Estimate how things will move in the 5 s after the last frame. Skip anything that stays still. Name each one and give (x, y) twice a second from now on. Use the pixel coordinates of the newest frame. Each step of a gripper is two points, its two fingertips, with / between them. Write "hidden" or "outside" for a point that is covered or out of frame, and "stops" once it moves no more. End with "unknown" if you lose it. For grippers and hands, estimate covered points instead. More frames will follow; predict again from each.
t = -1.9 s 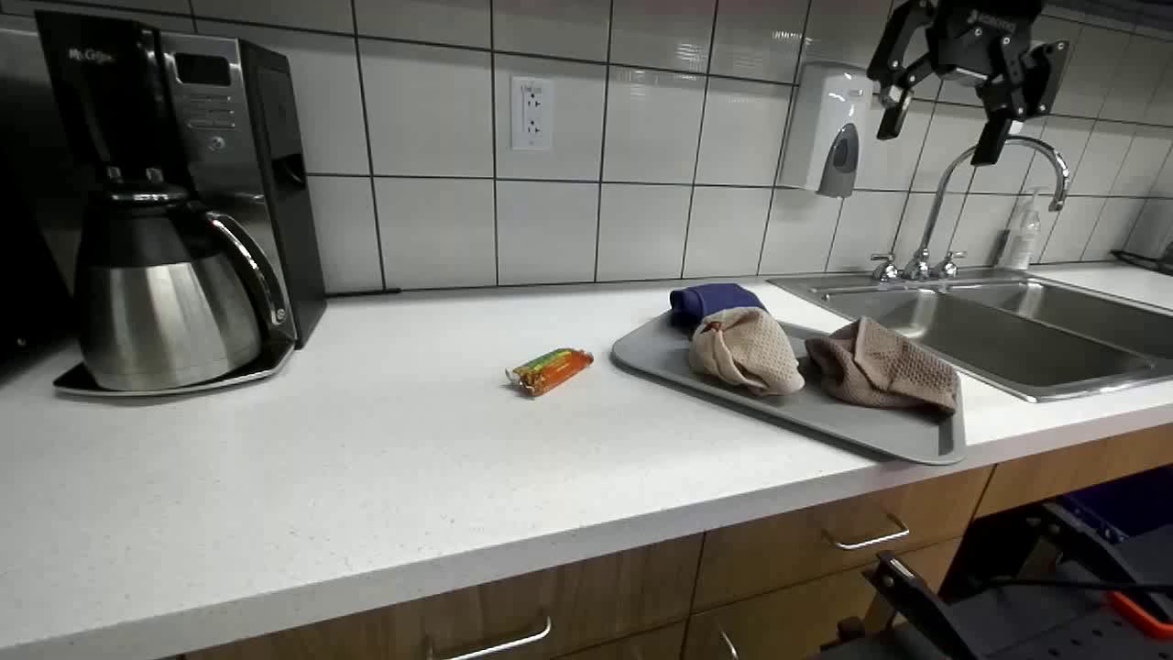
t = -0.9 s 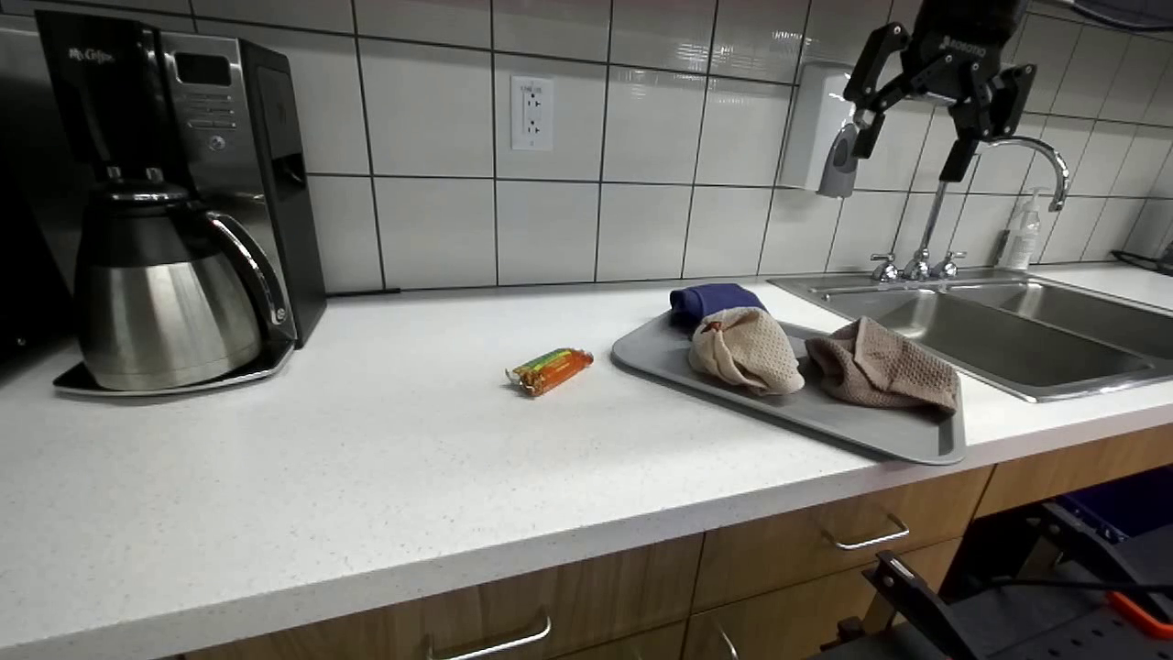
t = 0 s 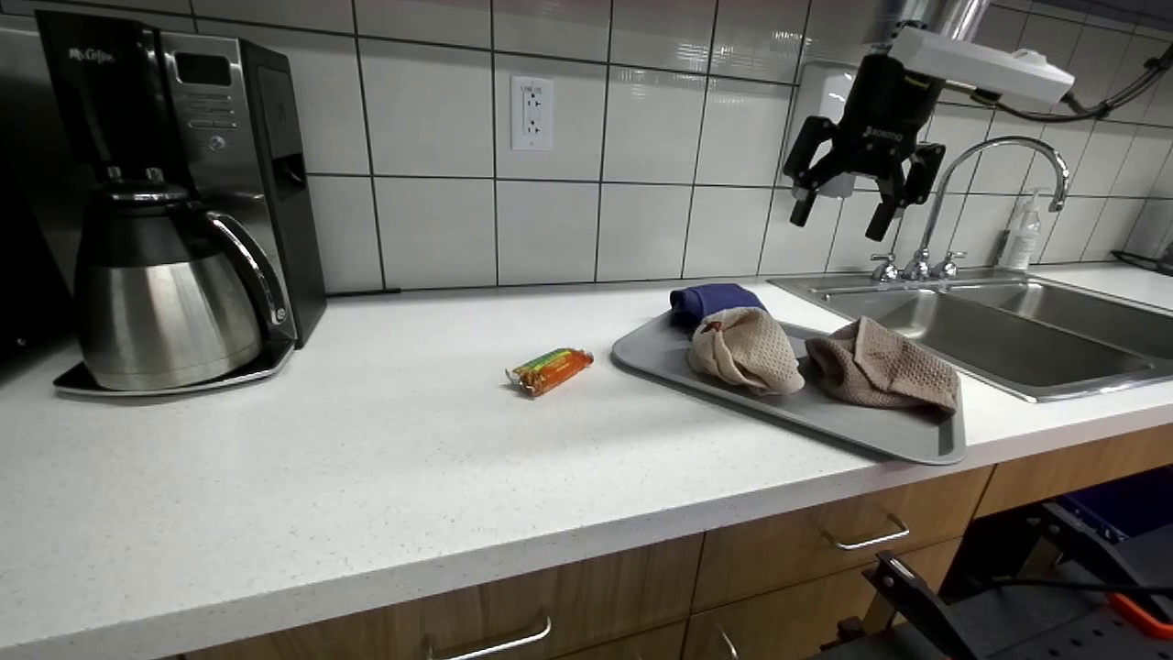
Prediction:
beige waffle towel: (746, 352) (746, 352) (746, 352) (746, 352) (746, 352) (746, 354) (741, 357) (737, 356) (730, 344) (713, 324) (684, 297)
gripper: (869, 237)/(801, 226) (837, 260)/(774, 254) (814, 284)/(754, 280) (795, 310)/(738, 309) (790, 335)/(734, 336) (785, 350)/(730, 352) (759, 362)/(725, 364) (740, 363)/(736, 364) (736, 350)/(732, 351) (726, 304)/(722, 304) (704, 267)/(699, 267)

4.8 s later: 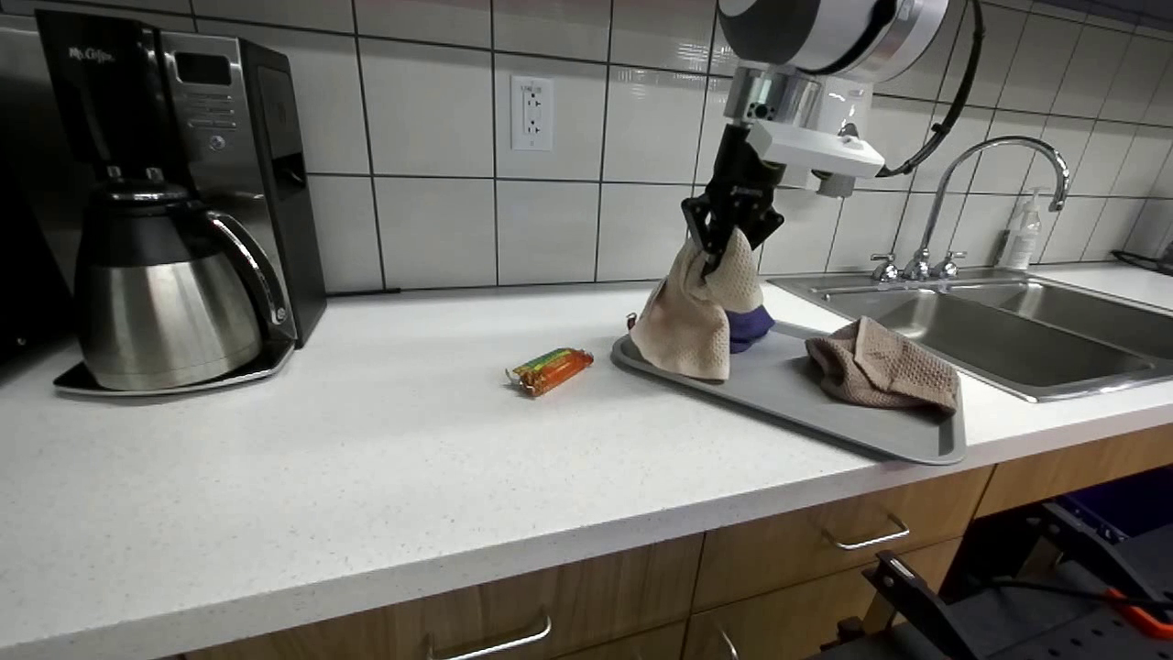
beige waffle towel: (697, 310) (666, 277) (647, 277) (630, 280) (612, 282) (590, 310) (580, 346) (577, 380) (579, 398) stops
gripper: (713, 282)/(709, 281) (692, 246)/(687, 246) (672, 220)/(667, 219) (658, 230)/(653, 230) (641, 245)/(636, 246) (620, 272)/(615, 273) (605, 308)/(601, 309) (604, 354)/(600, 355) (608, 380)/(604, 382) (614, 390)/(601, 397) (621, 355)/(578, 374)

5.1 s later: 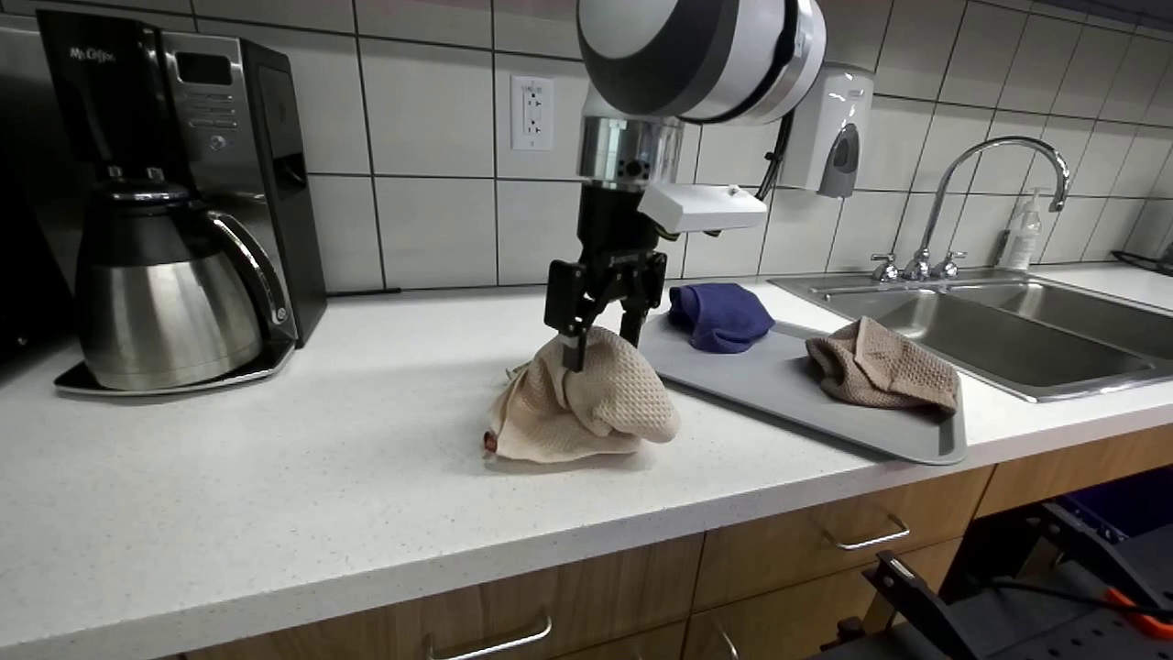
gripper: (622, 348)/(576, 368) (634, 306)/(582, 323) (680, 290)/(627, 301) (718, 283)/(666, 290) (745, 274)/(693, 279) (756, 275)/(706, 280) (750, 283)/(703, 288) (742, 293)/(697, 298) (738, 301)/(694, 306) (736, 308)/(693, 313) (728, 316)/(698, 320)

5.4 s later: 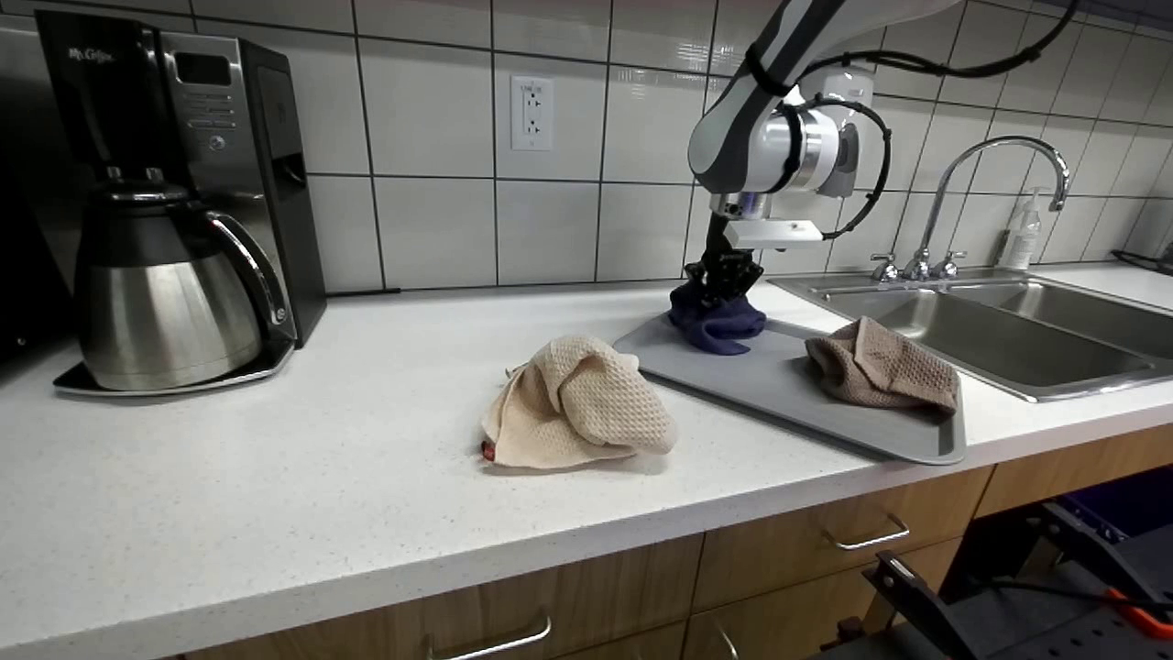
dark blue towel: (717, 317) (716, 317) (709, 310) (714, 298) (739, 290) (756, 282) (775, 275) (791, 276) (795, 281) (795, 286) (794, 292)
gripper: (719, 319)/(709, 320) (716, 318)/(710, 319) (714, 305)/(709, 306) (722, 287)/(717, 288) (749, 278)/(744, 279) (772, 268)/(766, 268) (789, 262)/(784, 262) (808, 266)/(802, 266) (813, 271)/(808, 272) (813, 279)/(807, 279) (813, 286)/(800, 287)

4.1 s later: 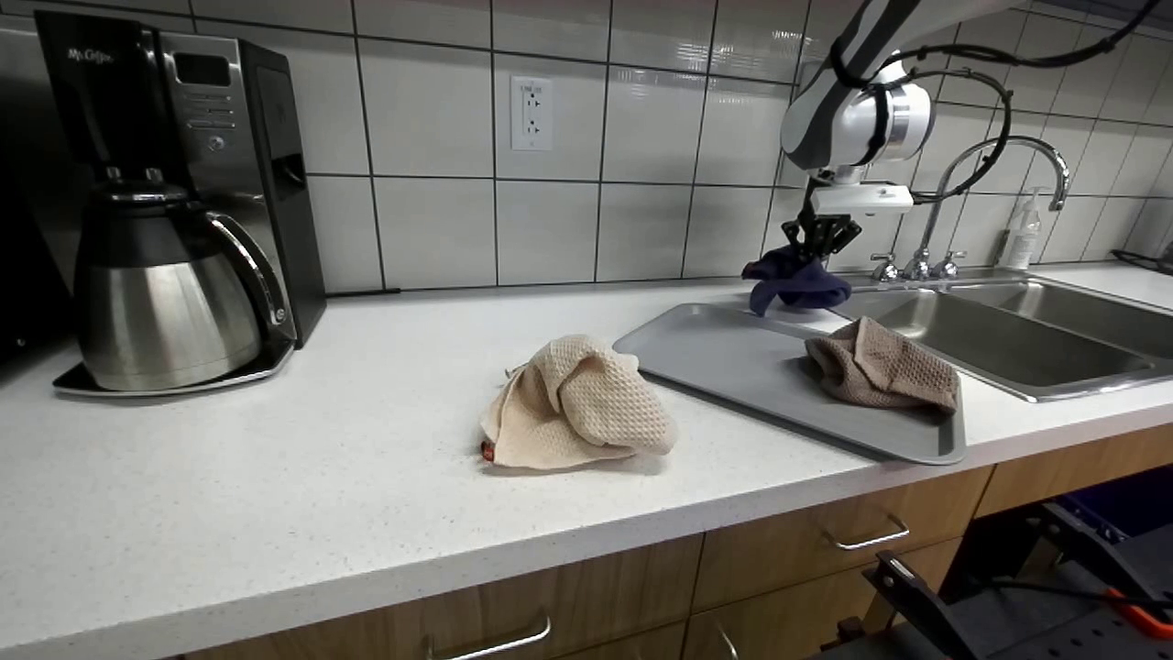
gripper: (813, 272)/(808, 273) (812, 282)/(806, 282) (815, 285)/(795, 286) (821, 272)/(777, 275) (812, 256)/(765, 259) (816, 257)/(766, 258) (831, 262)/(777, 262) (854, 269)/(795, 267) (882, 272)/(820, 270) (910, 284)/(843, 281) (932, 292)/(863, 291)

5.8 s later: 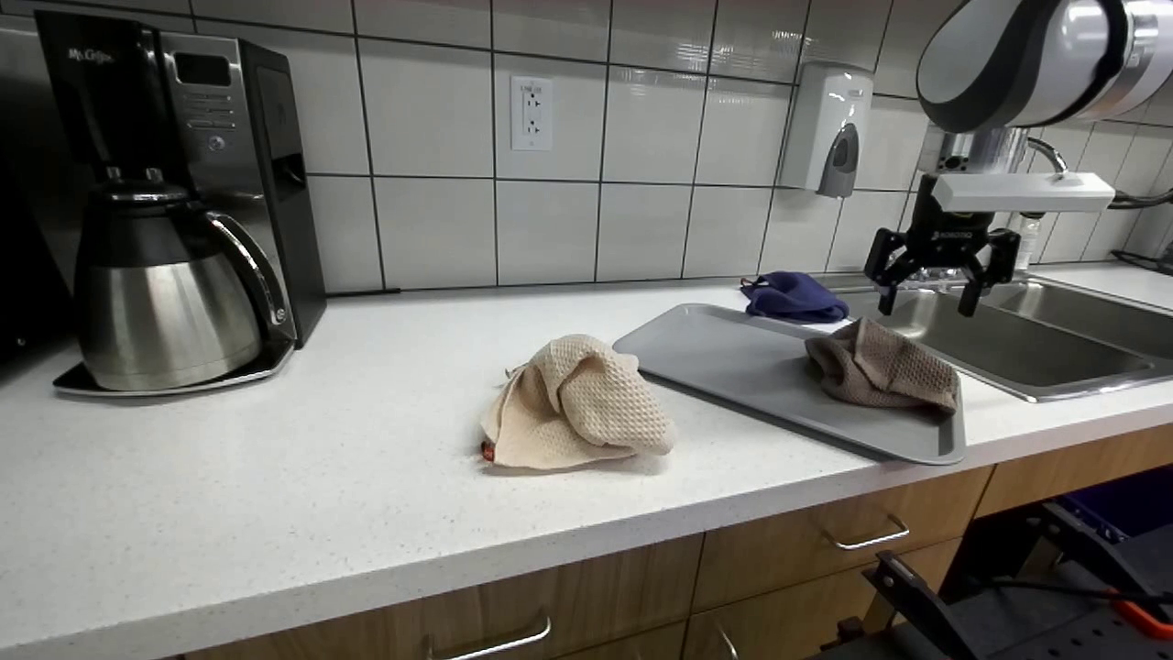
brown waffle towel: (882, 368) (882, 368) (877, 368) (872, 367) (865, 362) (863, 359) (857, 348) (840, 321) (817, 290) (786, 278) (748, 275)
gripper: (961, 314)/(889, 314) (965, 341)/(892, 341) (954, 367)/(882, 365) (927, 370)/(858, 367) (898, 371)/(851, 367) (876, 369)/(866, 368) (872, 355)/(864, 354) (861, 318)/(852, 317) (835, 278)/(826, 277) (801, 264)/(793, 264) (756, 263)/(748, 263)

